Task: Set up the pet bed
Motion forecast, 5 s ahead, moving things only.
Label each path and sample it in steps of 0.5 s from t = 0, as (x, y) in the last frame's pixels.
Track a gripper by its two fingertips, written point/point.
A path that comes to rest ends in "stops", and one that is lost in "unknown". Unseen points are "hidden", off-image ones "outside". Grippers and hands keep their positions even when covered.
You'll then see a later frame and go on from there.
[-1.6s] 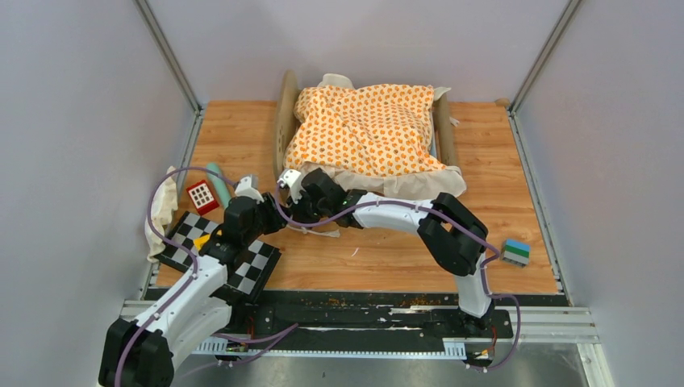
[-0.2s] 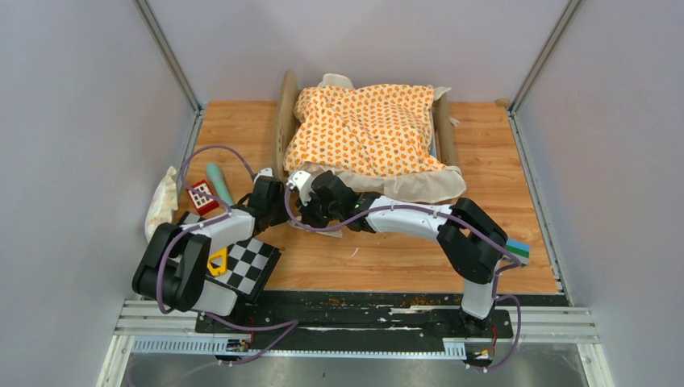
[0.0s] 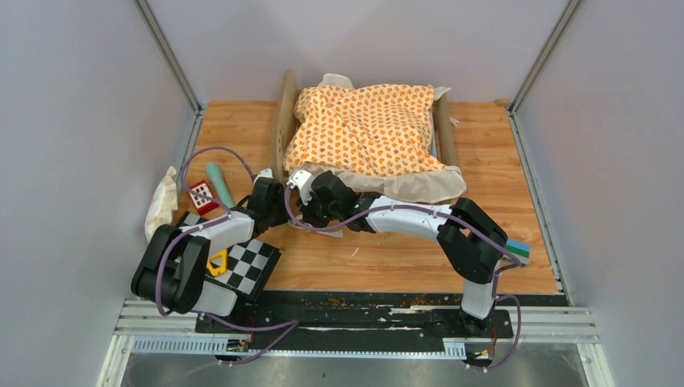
robot's left gripper: (286, 215)/(286, 215) (284, 212)/(284, 212) (282, 212)/(282, 212) (282, 213)/(282, 213) (281, 215)/(281, 215) (259, 213)/(272, 208) (268, 214)/(281, 210) (273, 215)/(276, 214) (280, 211)/(280, 211) stops
robot's right gripper: (304, 219)/(304, 219) (302, 211)/(302, 211) (295, 214)/(295, 213) (282, 207)/(283, 206) (281, 211)/(282, 211) (286, 213)/(286, 212) (297, 209)/(297, 209) (299, 209)/(299, 209) (293, 210)/(294, 210) (286, 213)/(286, 213) (278, 214)/(278, 214)

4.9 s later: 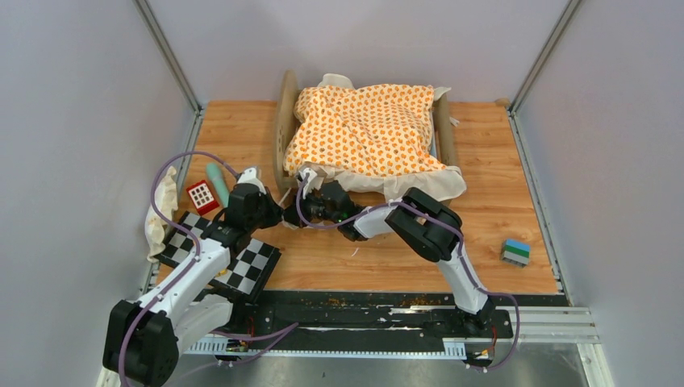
robot's left gripper: (282, 210)/(282, 210) (280, 213)/(283, 213) (270, 212)/(285, 209) (251, 217)/(270, 208) (255, 223)/(270, 206) (263, 229)/(272, 209) (268, 228)/(272, 213) (275, 221)/(276, 214) (276, 214)/(276, 214) (277, 219)/(277, 219) (278, 220)/(278, 220)
robot's right gripper: (278, 214)/(279, 214) (275, 216)/(275, 216) (273, 217)/(273, 216) (272, 216)/(273, 215) (273, 216)/(273, 215) (274, 217)/(274, 216) (276, 219)/(276, 219) (277, 220)/(277, 220) (277, 219)/(279, 215) (292, 219)/(301, 208) (300, 227)/(308, 211)

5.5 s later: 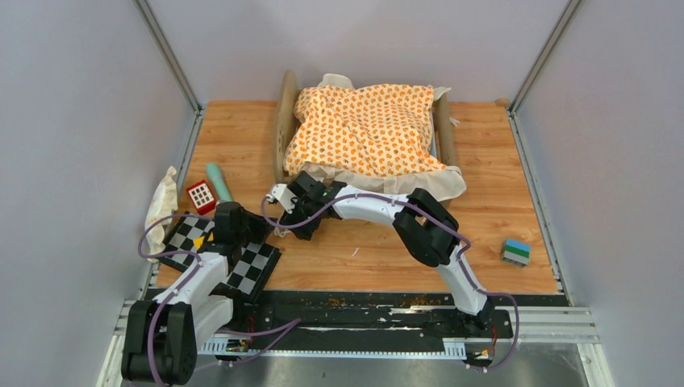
black and white checkerboard: (219, 255) (219, 255) (219, 255) (219, 255) (219, 255) (219, 255) (219, 255) (214, 259) (207, 264) (203, 269) (202, 269)
yellow triangular toy: (213, 253) (213, 253) (213, 253) (213, 253) (213, 253) (213, 253) (213, 253) (209, 258) (204, 263) stops
robot's left gripper: (276, 220)/(276, 220) (275, 220)/(275, 220) (266, 219)/(266, 219) (260, 218)/(260, 218) (262, 210)/(262, 210) (251, 221)/(251, 221) (246, 223)/(246, 223) (227, 228)/(227, 228) (211, 233)/(211, 233) (211, 238)/(211, 238) (230, 217)/(230, 217)
robot's right gripper: (299, 236)/(305, 222) (313, 232)/(313, 232) (339, 219)/(339, 218) (316, 191)/(317, 190) (314, 155)/(315, 154) (336, 138)/(336, 138) (327, 116)/(328, 115) (325, 118)/(326, 117) (330, 109)/(331, 109) (326, 115)/(327, 115) (304, 190)/(304, 189)

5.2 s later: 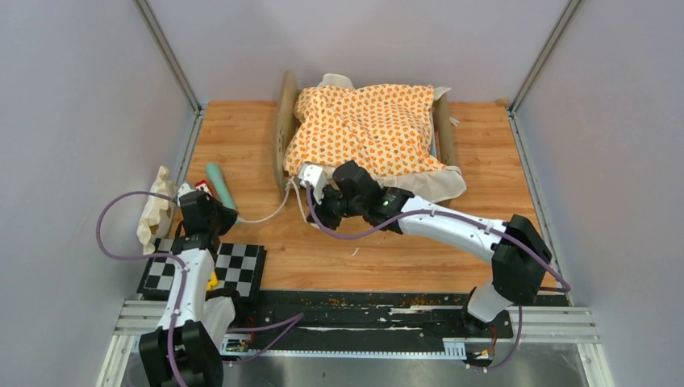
orange patterned cushion with ties: (368, 137) (368, 137) (368, 137) (368, 137) (368, 137) (368, 137) (359, 141) (344, 148) stops
wooden pet bed frame: (367, 138) (367, 138) (367, 138) (367, 138) (367, 138) (367, 138) (356, 142) (339, 148) stops
robot's left gripper: (234, 212)/(234, 212) (229, 201)/(246, 186) (228, 190)/(255, 179) (227, 151)/(257, 145) (259, 134)/(287, 135) (271, 133)/(283, 134) (273, 140)/(283, 144) (245, 137)/(252, 141) (248, 128)/(271, 144) (209, 119)/(244, 121) (360, 163)/(378, 174)
robot's right gripper: (307, 219)/(307, 218) (318, 235)/(333, 213) (375, 215)/(401, 204) (392, 228)/(420, 220) (392, 234)/(420, 226) (392, 234)/(420, 225) (391, 236)/(418, 227) (389, 232)/(416, 221) (408, 215)/(438, 211) (420, 210)/(454, 209) (438, 209)/(472, 212)

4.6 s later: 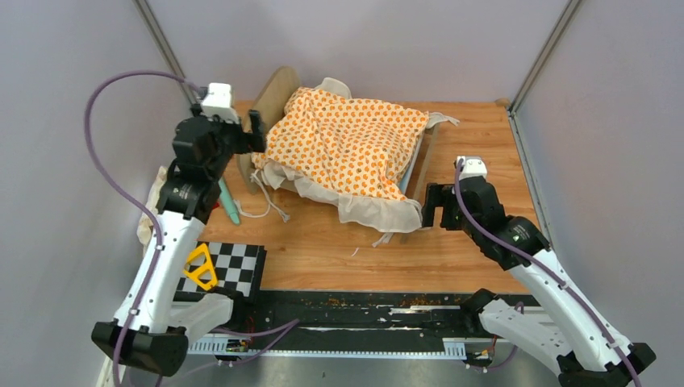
robot's left gripper: (233, 120)/(267, 124) (373, 175)/(389, 185) (390, 183)/(406, 189) (385, 189)/(397, 193) (392, 188)/(393, 188) (382, 172)/(404, 177) (384, 182)/(401, 186) (390, 185)/(390, 185) (382, 153)/(382, 153) (368, 150)/(368, 150) (363, 149)/(363, 149)
robot's right gripper: (424, 210)/(458, 210) (442, 210)/(475, 213) (446, 214)/(478, 218) (445, 219)/(477, 222) (443, 219)/(474, 222) (445, 219)/(477, 223) (444, 224)/(475, 227) (442, 225)/(472, 228) (433, 219)/(462, 221) (415, 206)/(441, 200) (400, 198)/(422, 187)

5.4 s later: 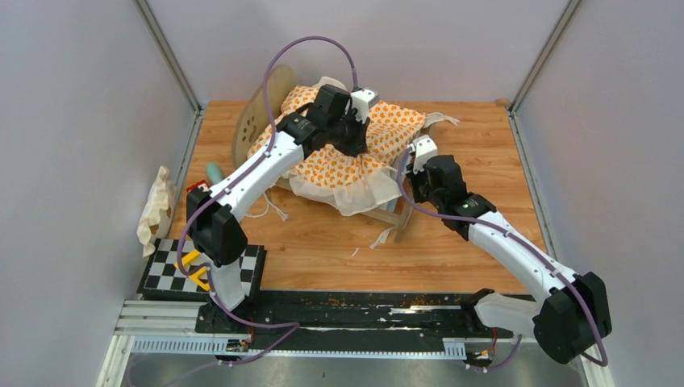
robot's left gripper: (365, 149)/(365, 149) (366, 149)/(366, 149) (368, 142)/(368, 142) (357, 136)/(357, 136) (353, 133)/(353, 133) (352, 133)/(352, 133) (352, 134)/(352, 134) (348, 130)/(348, 130) (346, 127)/(346, 127) (342, 127)/(342, 127) (340, 125)/(340, 125)
robot's right gripper: (410, 182)/(413, 181) (413, 172)/(414, 172) (403, 129)/(404, 128) (401, 171)/(421, 162) (391, 180)/(410, 168) (388, 167)/(389, 167) (379, 150)/(380, 149) (387, 179)/(407, 164) (367, 182)/(385, 163) (363, 190)/(377, 175) (369, 187)/(371, 185)

